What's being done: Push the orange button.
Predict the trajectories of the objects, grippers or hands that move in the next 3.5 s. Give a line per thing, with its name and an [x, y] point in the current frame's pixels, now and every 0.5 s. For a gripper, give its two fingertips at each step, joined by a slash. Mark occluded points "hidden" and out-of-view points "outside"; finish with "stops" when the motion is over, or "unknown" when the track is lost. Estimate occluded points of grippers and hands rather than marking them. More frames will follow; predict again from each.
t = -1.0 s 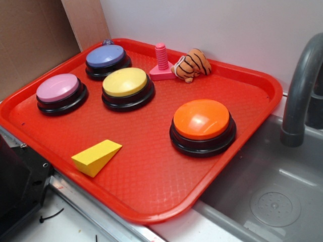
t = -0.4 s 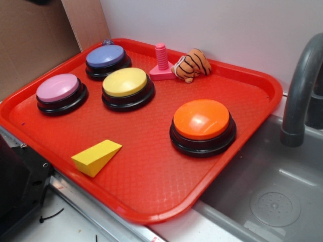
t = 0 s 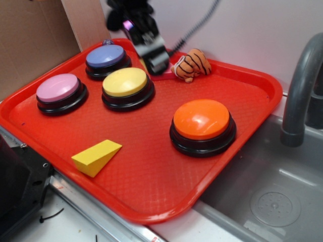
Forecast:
robot's right gripper: [140, 38]/[158, 63] [179, 90]/[190, 116] [185, 104]/[194, 134] [177, 94]/[186, 124] [168, 76]/[177, 106] [163, 69]/[174, 98] [155, 64]/[166, 92] [146, 52]/[158, 79]

